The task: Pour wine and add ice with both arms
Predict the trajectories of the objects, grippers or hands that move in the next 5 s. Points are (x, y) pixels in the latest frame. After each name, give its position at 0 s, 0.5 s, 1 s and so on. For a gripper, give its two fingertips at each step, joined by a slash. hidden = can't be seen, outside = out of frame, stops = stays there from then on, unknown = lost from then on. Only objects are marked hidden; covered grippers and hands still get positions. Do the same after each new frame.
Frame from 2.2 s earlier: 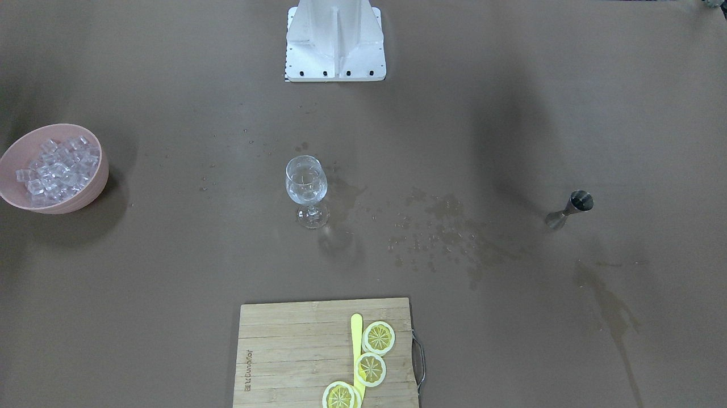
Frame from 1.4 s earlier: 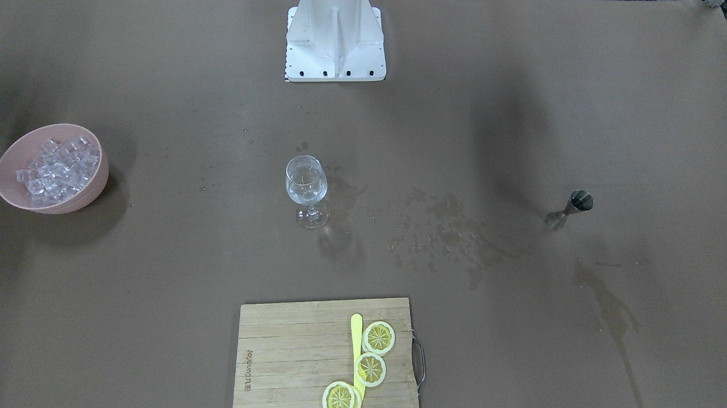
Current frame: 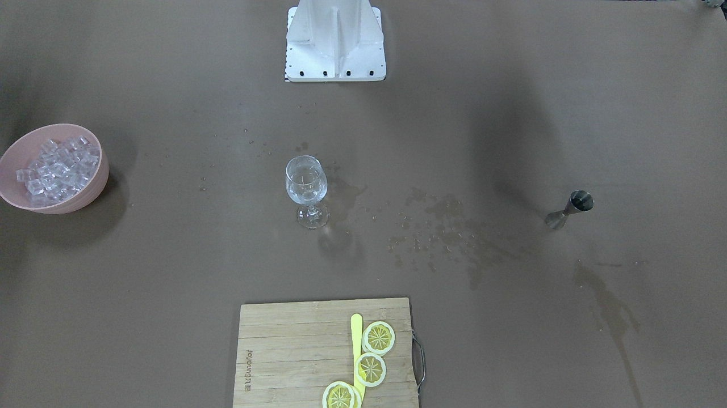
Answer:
robot's left gripper: outside outside outside (707, 135)/(661, 140) (609, 144)/(568, 155) (587, 151)/(549, 164) (586, 162)/(551, 178) (579, 179)/(546, 194) (577, 188)/(544, 204) (578, 194)/(546, 211) (586, 201)/(555, 218)

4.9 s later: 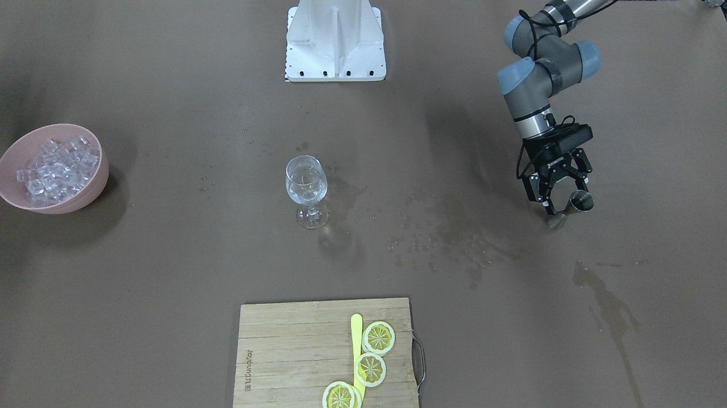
metal jigger: (570, 210) (570, 210) (570, 210) (570, 201) (570, 191) (569, 180) (506, 159) (441, 139) (402, 135) (365, 131) (341, 130)
robot's left gripper: (586, 198)/(555, 216) (579, 212)/(550, 230) (584, 215)/(556, 231) (585, 216)/(561, 231) (575, 220)/(568, 224) (572, 203)/(564, 206) (522, 188)/(512, 189) (442, 170)/(430, 169) (385, 148)/(375, 144) (358, 148)/(349, 143) (344, 145)/(334, 140)

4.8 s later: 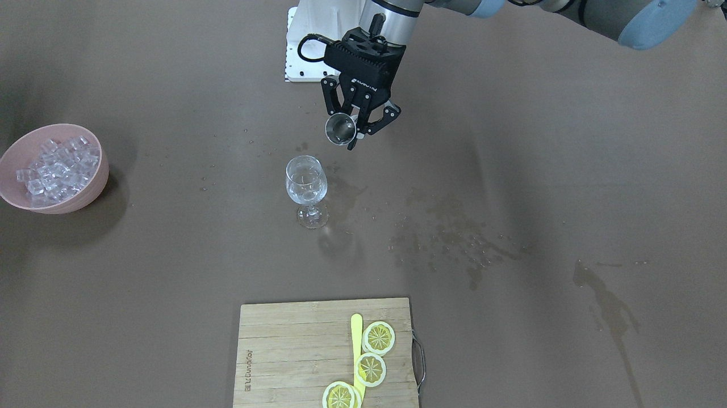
metal jigger: (344, 129) (338, 131) (332, 132) (330, 129) (328, 125) (326, 121) (320, 114) (326, 113) (334, 115) (360, 118) (425, 125)
robot's left gripper: (349, 148)/(340, 143) (343, 143)/(333, 138) (341, 143)/(332, 139) (336, 137)/(327, 133) (333, 135)/(324, 132) (345, 130)/(337, 126) (342, 121)/(334, 118) (346, 124)/(338, 121) (353, 126)/(345, 123) (371, 127)/(362, 125) (409, 142)/(397, 141)

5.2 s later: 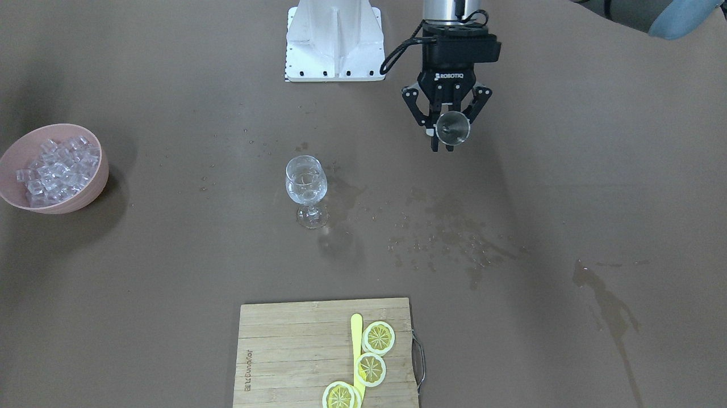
metal jigger: (450, 128) (506, 139) (519, 156) (524, 173) (521, 180) (517, 188) (514, 192) stops
robot's left gripper: (441, 150)/(429, 150) (506, 166)/(495, 168) (528, 179)/(519, 183) (531, 201)/(523, 204) (531, 208)/(523, 211) (524, 208)/(516, 212) (529, 204)/(509, 213) (535, 189)/(499, 204) (542, 164)/(504, 177) (533, 140)/(491, 148) (565, 148)/(517, 154)
robot's right gripper: outside outside outside (21, 149)/outside (31, 150)/outside (32, 150)/outside (33, 150)/outside (33, 150)/outside (33, 150)/outside (40, 150)/outside (74, 155)/(28, 167)

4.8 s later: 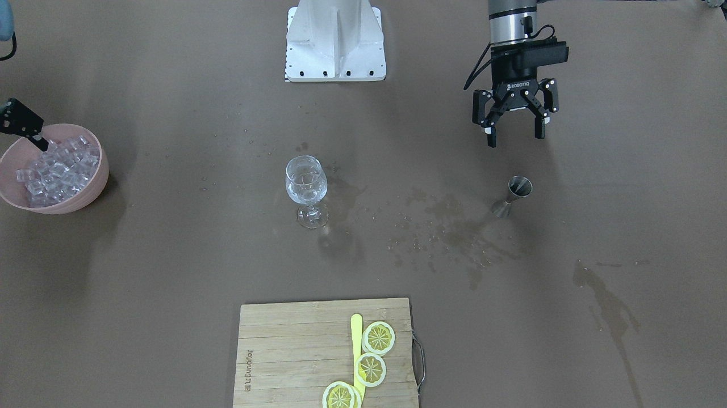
clear ice cube: (57, 170) (57, 170) (57, 170) (57, 170) (57, 170) (57, 170) (59, 166) (61, 162) (93, 158) (166, 153) (239, 148)
robot's left gripper: (546, 143)/(500, 150) (576, 152)/(526, 157) (580, 154)/(529, 159) (581, 155)/(529, 160) (581, 155)/(529, 160) (584, 155)/(532, 160) (584, 155)/(533, 161) (614, 158)/(560, 162) (691, 185)/(632, 186) outside/(669, 188) outside/(692, 192)
robot's right gripper: (58, 152)/(12, 163) (83, 158)/(37, 171) (81, 162)/(38, 173) (76, 166)/(47, 174) (74, 168)/(45, 175) (70, 171)/(49, 176) (67, 170)/(51, 174) (64, 164)/(48, 169) (92, 159)/(75, 165) (190, 150)/(173, 156) (270, 144)/(254, 150)

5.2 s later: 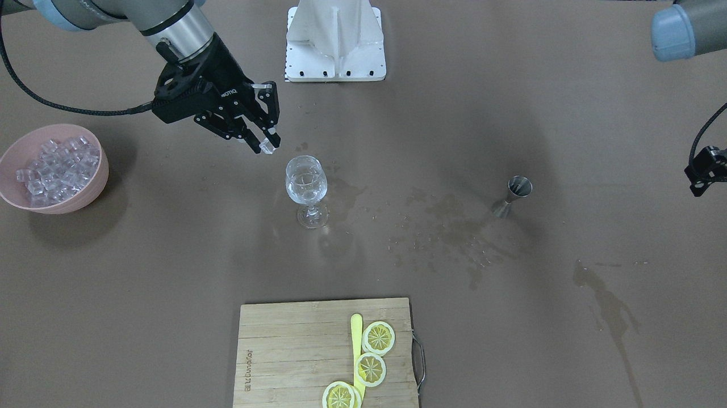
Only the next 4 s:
clear ice cube: (267, 146) (283, 152) (296, 160) (300, 172) (305, 184) stops
robot's left gripper: outside/(697, 193) outside/(701, 195) outside/(701, 195) outside/(701, 196) outside/(718, 191) outside outside outside outside
robot's right gripper: (280, 148)/(264, 153) (300, 154)/(284, 158) (305, 158)/(289, 163) (314, 150)/(275, 161) (262, 154)/(214, 166) (113, 166)/(61, 179) outside outside outside

